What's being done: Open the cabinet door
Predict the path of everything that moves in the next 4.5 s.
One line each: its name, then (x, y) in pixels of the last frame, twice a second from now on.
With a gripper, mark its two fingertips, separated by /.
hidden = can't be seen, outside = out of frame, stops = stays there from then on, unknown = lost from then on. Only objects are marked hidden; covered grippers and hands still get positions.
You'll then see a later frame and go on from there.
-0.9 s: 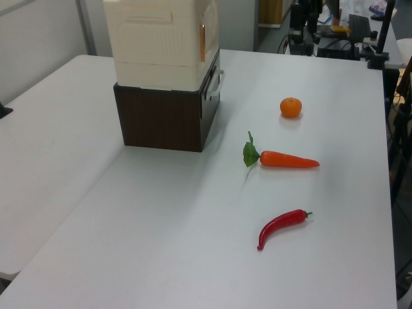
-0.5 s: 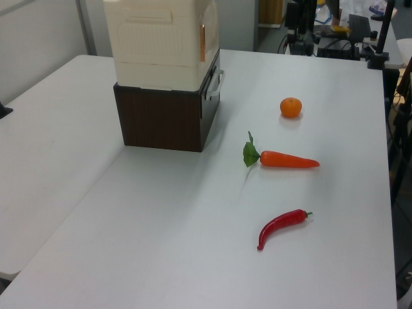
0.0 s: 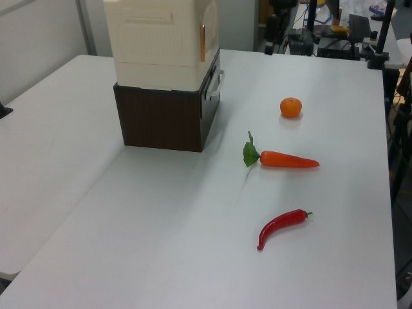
cream cabinet door: (209, 32) (209, 32) (209, 32) (208, 32) (208, 32) (212, 33) (226, 32) (245, 26) (254, 20) (255, 16)
gripper: (277, 44)/(268, 54) (231, 47)/(223, 55) (208, 43)/(200, 51) (203, 43)/(199, 46) (203, 43)/(201, 44) (208, 44)/(206, 46) (246, 46)/(244, 48) (310, 31)/(301, 38) (318, 31)/(306, 40) (314, 34)/(302, 44)

